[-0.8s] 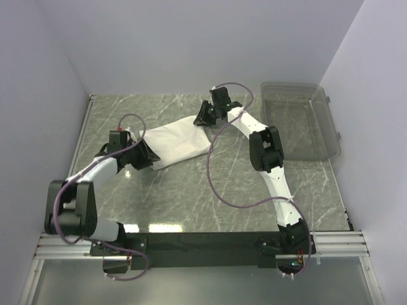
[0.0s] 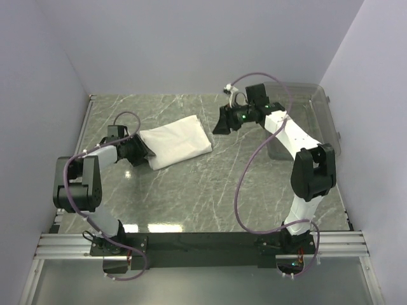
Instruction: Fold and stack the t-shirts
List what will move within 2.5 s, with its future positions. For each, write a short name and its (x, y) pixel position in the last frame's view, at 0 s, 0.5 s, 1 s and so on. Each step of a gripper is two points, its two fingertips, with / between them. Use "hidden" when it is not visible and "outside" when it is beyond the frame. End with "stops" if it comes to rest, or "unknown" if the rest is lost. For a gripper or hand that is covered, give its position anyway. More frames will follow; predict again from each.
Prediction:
folded white t-shirt: (176, 142) (172, 140) (136, 135) (120, 129) stops
robot's left gripper: (148, 160)/(155, 154) (157, 157)/(157, 157) (110, 144)/(110, 144) (84, 141)/(94, 136) (69, 135)/(91, 122) (106, 148)/(124, 140)
robot's right gripper: (213, 132)/(219, 128) (220, 133)/(227, 130) (226, 133)/(232, 129) (228, 136)/(234, 132) (247, 134)/(260, 127) (279, 128)/(302, 129)

